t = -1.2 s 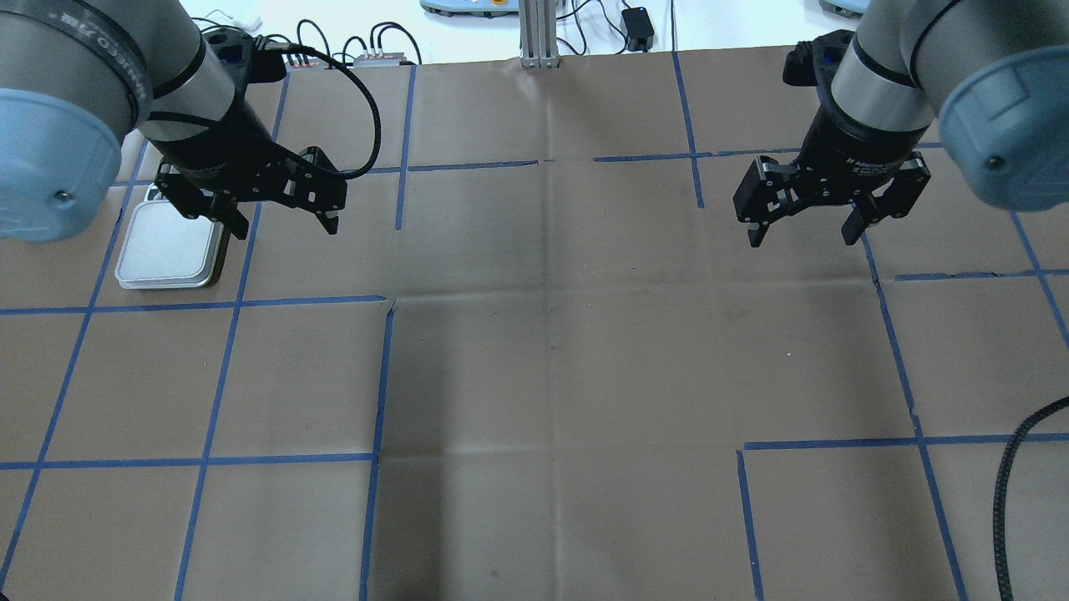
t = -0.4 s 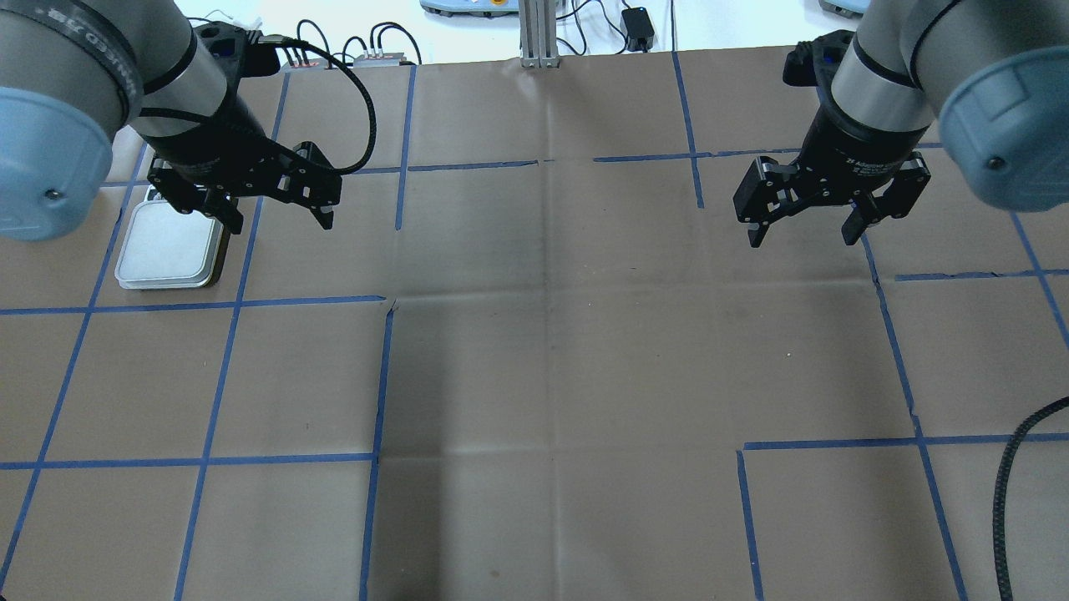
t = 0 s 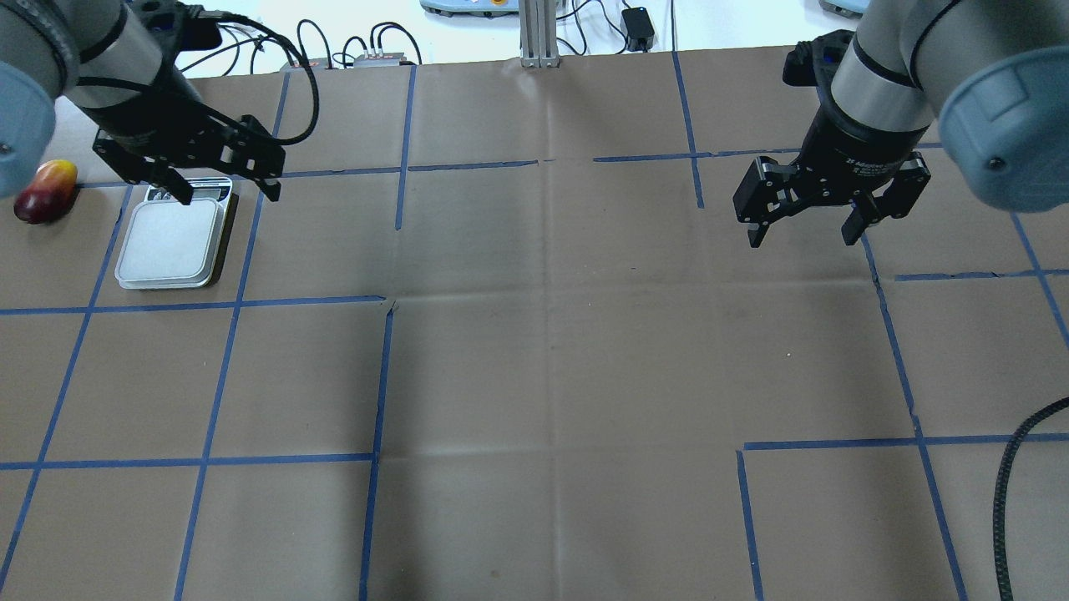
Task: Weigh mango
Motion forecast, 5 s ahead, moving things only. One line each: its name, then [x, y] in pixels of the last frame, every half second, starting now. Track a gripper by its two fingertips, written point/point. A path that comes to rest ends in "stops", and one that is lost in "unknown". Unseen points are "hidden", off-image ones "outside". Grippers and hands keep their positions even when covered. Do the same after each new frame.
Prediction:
red and yellow mango: [47, 190] [47, 190] [47, 190] [47, 190] [47, 190] [47, 190] [43, 188] [26, 173] [39, 158] [106, 193] [137, 214]
robot's left gripper: [192, 198]/[271, 195] [56, 164]/[127, 162] outside/[10, 147] outside/[3, 152] outside/[42, 172] [20, 193]/[64, 190] [28, 197]/[67, 194] [10, 179]/[42, 177] [30, 162]/[62, 156] [104, 201]/[139, 197] [137, 240]/[174, 237]

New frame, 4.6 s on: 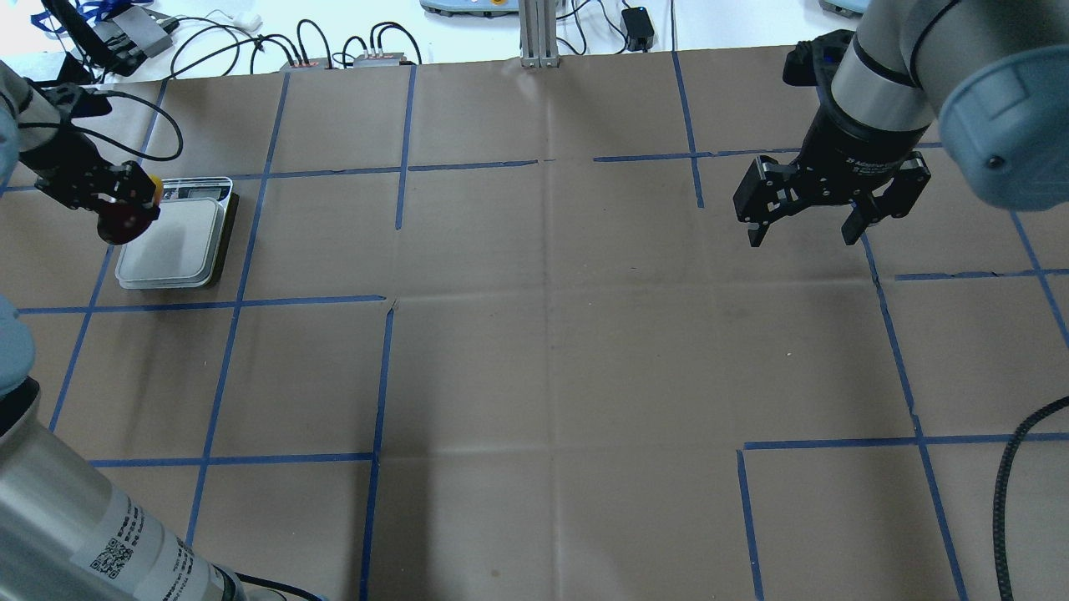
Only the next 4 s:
red and yellow mango: [129, 210] [140, 216] [147, 219] stops
robot's left gripper: [120, 219]/[156, 216] [138, 238]/[174, 234] [134, 222]/[171, 219] [109, 206]/[165, 202] [78, 176]/[146, 167] [162, 166]/[240, 148] [251, 189]/[332, 173] [255, 209]/[336, 200] [250, 210]/[331, 204]

